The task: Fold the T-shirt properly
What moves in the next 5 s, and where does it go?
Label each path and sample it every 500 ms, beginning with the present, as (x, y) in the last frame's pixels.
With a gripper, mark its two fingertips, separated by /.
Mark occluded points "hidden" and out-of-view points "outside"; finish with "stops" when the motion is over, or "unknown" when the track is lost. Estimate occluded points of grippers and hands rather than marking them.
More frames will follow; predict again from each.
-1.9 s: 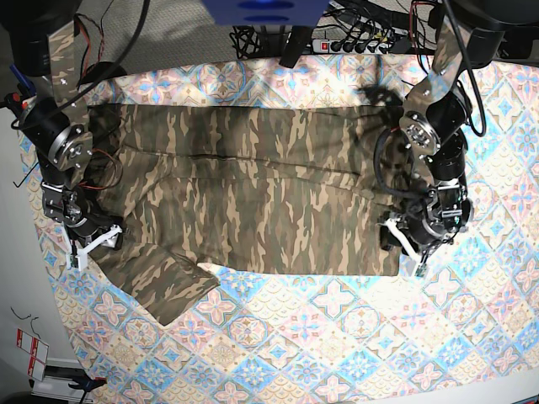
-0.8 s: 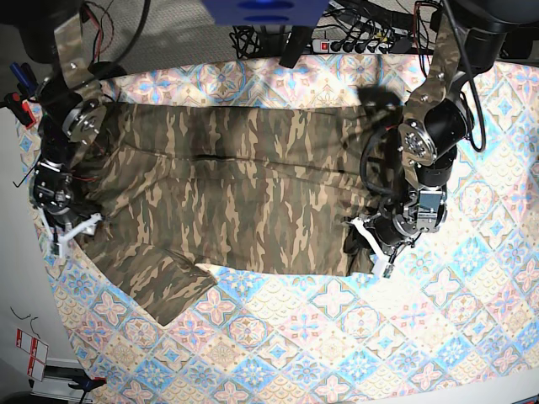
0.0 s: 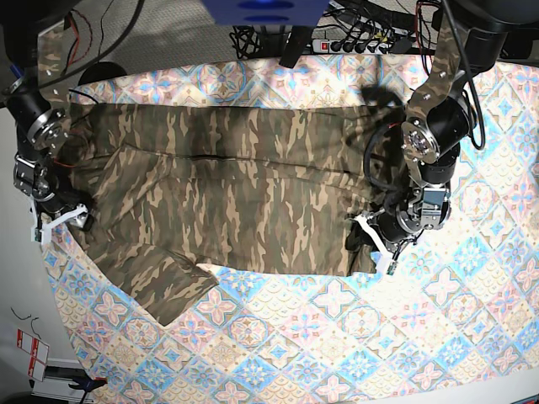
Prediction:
camouflage T-shirt: (230, 194) (232, 194) (234, 194) (253, 191) (263, 191) (264, 189) (280, 185) (278, 185) (275, 171) (269, 151) (266, 151)
robot's left gripper: (362, 229)/(354, 226) (362, 229)/(356, 227) (361, 236)/(360, 236) (377, 235)/(376, 235) (424, 238)/(423, 238) (425, 226)/(424, 226) (445, 226)/(444, 226) (446, 226)/(445, 225) (452, 210)/(451, 210) (441, 167)/(440, 166) (431, 164)/(422, 159)
robot's right gripper: (99, 213)/(75, 206) (115, 215)/(109, 214) (104, 216)/(103, 216) (98, 215)/(97, 216) (136, 230)/(135, 230) (124, 203)/(123, 204) (127, 195)/(126, 196) (119, 206)/(117, 207) (108, 169)/(107, 169) (113, 128)/(112, 128) (123, 124)/(98, 129)

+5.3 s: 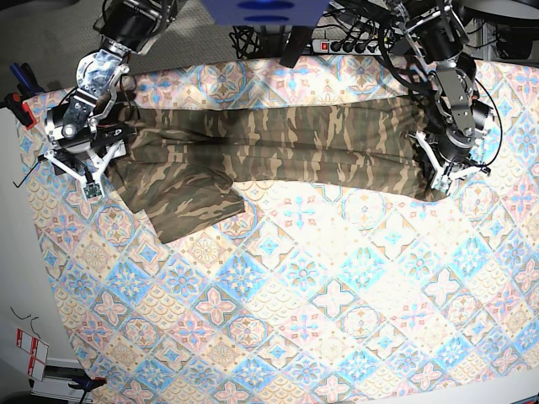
camouflage T-shirt: (264, 151) (264, 146) (265, 140) (266, 139) (266, 138) (268, 135) (271, 132) stops
robot's left gripper: (430, 161)/(421, 157) (439, 141)/(437, 140) (441, 132)/(438, 131) (439, 130)/(437, 129) (435, 129)/(433, 128) (461, 125)/(436, 115) (484, 100)/(459, 87) (469, 71)/(449, 64) (483, 76)/(461, 70) (449, 90)/(426, 86) (464, 96)/(435, 89)
robot's right gripper: (105, 146)/(78, 152) (102, 154)/(75, 160) (103, 154)/(75, 160) (126, 119)/(101, 126) (128, 134)/(107, 138) stops

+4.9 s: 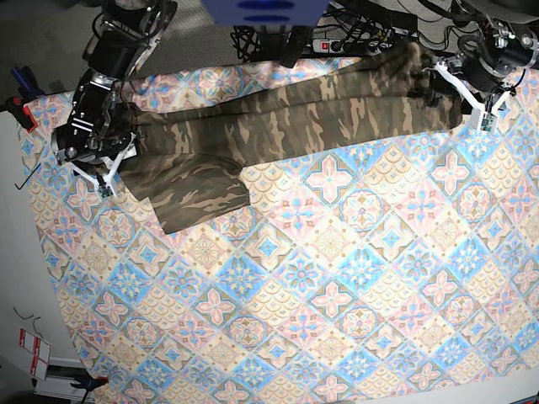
camouflage T-shirt: (269, 130) (269, 130) (269, 130) (270, 133) (267, 141) (265, 159) (266, 182) (268, 195) (270, 192) (267, 191) (262, 189)
robot's left gripper: (457, 99)/(428, 92) (480, 88)/(453, 86) (452, 76)/(428, 77) (431, 110)/(411, 111) (404, 140)/(402, 140) (412, 171)/(410, 170) (433, 203)/(431, 202) (432, 180)/(431, 180) (453, 169)/(445, 167) (509, 175)/(497, 169) (504, 203)/(492, 195)
robot's right gripper: (131, 132)/(106, 140) (131, 131)/(106, 139) (130, 132)/(105, 140) (130, 132)/(105, 140) (133, 144)/(109, 151) (125, 142)/(100, 151) (123, 172)/(99, 175) (124, 184)/(100, 185) (126, 184)/(101, 185) (126, 185)/(102, 187) (81, 206)/(53, 210)

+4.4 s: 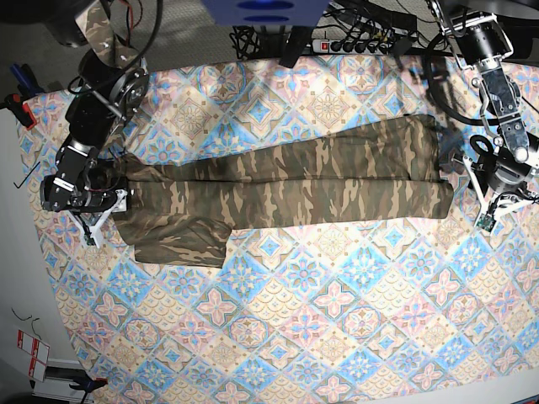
camouflage T-shirt: (268, 191) (263, 190) (259, 188) (257, 188) (257, 188) (257, 188) (257, 188) (257, 188) (255, 186) (254, 184) (249, 180)
robot's left gripper: (499, 188)/(487, 182) (507, 191)/(495, 183) (454, 210)/(442, 202) (452, 205)/(439, 200) (439, 209)/(428, 202) (442, 202)/(430, 196) (444, 204)/(432, 197) (452, 204)/(440, 198) stops
robot's right gripper: (126, 185)/(102, 186) (81, 199)/(54, 202) (87, 221)/(59, 229) (112, 230)/(86, 235) (122, 248)/(98, 248) (143, 262)/(118, 257) (147, 245)/(123, 236) (136, 233)/(111, 223) (185, 235)/(162, 231) (174, 224)/(173, 224) (124, 231)/(123, 231)

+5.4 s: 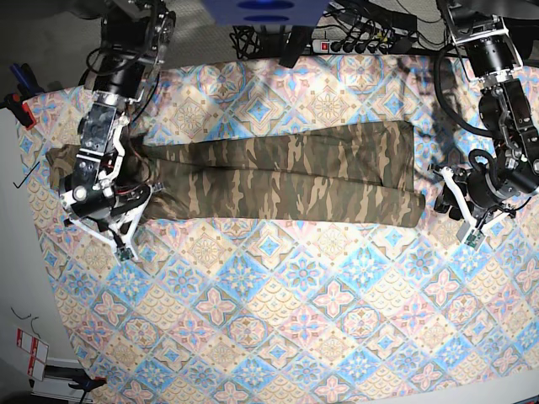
robot's left gripper: (451, 204)/(439, 197) (450, 196)/(439, 189) (451, 191)/(439, 185) (451, 191)/(439, 185) (435, 188)/(424, 183) (433, 192)/(420, 190) (390, 175)/(377, 175) (357, 173)/(353, 173) (387, 167)/(386, 168) (426, 178)/(410, 174) (424, 148)/(411, 150)
robot's right gripper: (123, 206)/(122, 206) (158, 168)/(156, 168) (187, 152)/(171, 164) (245, 166)/(227, 189) (183, 183)/(159, 200) (161, 163)/(137, 177) (154, 163)/(130, 177) (153, 163)/(129, 178) (153, 164)/(129, 178) (153, 163)/(129, 178) (155, 159)/(131, 174)

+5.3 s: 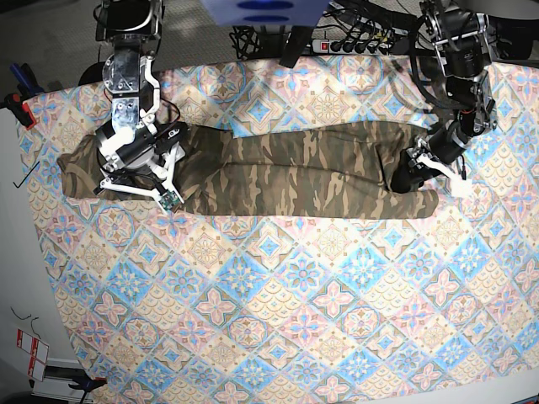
camouflage T-shirt: (247, 172) (243, 168) (240, 164) (223, 168) (204, 174) (192, 175) (192, 169) stops
robot's left gripper: (386, 166)/(374, 171) (364, 174)/(352, 177) (367, 172)/(365, 172) (372, 186)/(370, 186) (290, 199)/(287, 198) (212, 186)/(210, 184) (198, 199)/(180, 176) (237, 230)/(219, 202) (310, 205)/(291, 180) (326, 208)/(308, 182) (325, 207)/(307, 180)
robot's right gripper: (155, 160)/(132, 174) (148, 159)/(124, 174) (144, 159)/(121, 175) (143, 159)/(120, 175) (143, 159)/(119, 175) (133, 158)/(109, 172) (117, 159)/(92, 170) (109, 182)/(83, 189) (95, 174)/(58, 167) (82, 170)/(58, 156) (86, 171)/(66, 154)

